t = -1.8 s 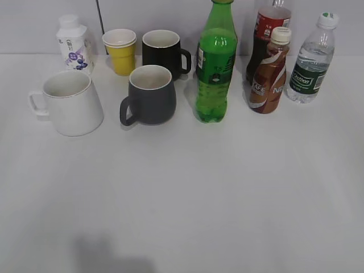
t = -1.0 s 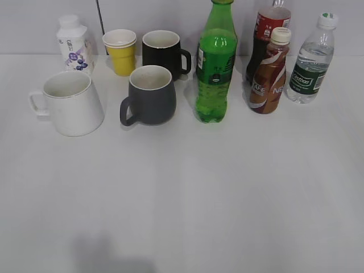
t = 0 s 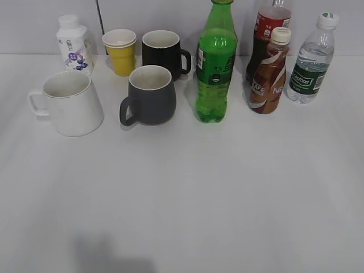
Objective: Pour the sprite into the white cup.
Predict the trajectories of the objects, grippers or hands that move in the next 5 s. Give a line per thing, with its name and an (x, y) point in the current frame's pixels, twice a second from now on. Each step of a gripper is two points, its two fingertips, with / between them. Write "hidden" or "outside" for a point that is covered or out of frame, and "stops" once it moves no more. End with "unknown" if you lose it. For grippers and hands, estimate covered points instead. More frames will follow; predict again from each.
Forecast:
white mug: (71, 104) (71, 104) (71, 104) (71, 104) (71, 104) (71, 104) (61, 85) (50, 64) (44, 62) (52, 69) (84, 88)
green Sprite bottle: (216, 63) (216, 63) (216, 63) (216, 63) (216, 63) (216, 63) (216, 63) (216, 63) (216, 63) (215, 58) (210, 46)
robot's left gripper: outside outside outside/(7, 59) (6, 104)/(19, 104) (24, 104)/(37, 105) (37, 98)/(40, 98) (27, 70)/(30, 71) (11, 41)/(13, 42) (6, 41)/(9, 42) outside (48, 46)/(51, 47)
robot's right gripper: outside outside outside outside outside outside outside outside (253, 63)/(288, 52) (209, 79)/(239, 70) (195, 61)/(218, 56)

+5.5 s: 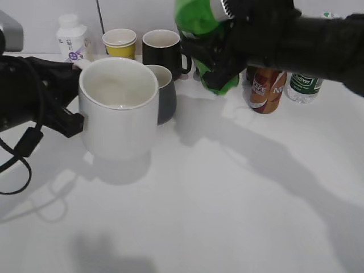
white mug: (118, 109) (111, 101) (119, 122) (131, 122) (131, 125) (131, 127) (117, 99) (96, 67) (71, 60) (76, 84) (80, 103)
green Sprite bottle: (206, 33) (193, 28) (192, 27) (196, 27) (195, 22) (195, 18) (198, 25) (203, 35) (213, 45) (215, 47) (216, 49)
robot's left gripper: (88, 70)/(91, 72) (79, 54)/(82, 55) (81, 78)/(84, 80) (102, 87)/(104, 88) (101, 90)/(103, 91) (101, 91)/(103, 92) (103, 77)/(106, 79) (43, 22)/(46, 23) (35, 54)/(38, 54) (45, 83)/(47, 84) (48, 88)/(57, 89)
robot's right gripper: (185, 43)/(202, 22) (182, 43)/(189, 8) (188, 35)/(191, 0) (190, 35)/(188, 1) (188, 24)/outside (188, 19)/outside (184, 40)/(187, 4) (179, 30)/(201, 15) (192, 42)/(214, 31) stops

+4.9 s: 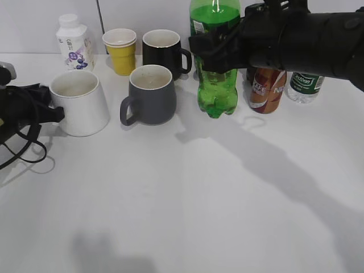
green Sprite bottle: (216, 49) (216, 49) (222, 51) (226, 57) (221, 63) (222, 65) stops
robot's left gripper: (47, 87)/(53, 88) (44, 83)/(57, 85) (39, 89)/(52, 91) (14, 84)/(29, 87) outside/(10, 65) outside/(14, 66) outside/(14, 66) outside outside stops
robot's right gripper: (193, 41)/(215, 31) (194, 39)/(216, 31) (195, 46)/(217, 38) (207, 51)/(226, 45) (197, 62)/(215, 53) (200, 69)/(220, 61) (201, 55)/(230, 45) outside outside outside outside

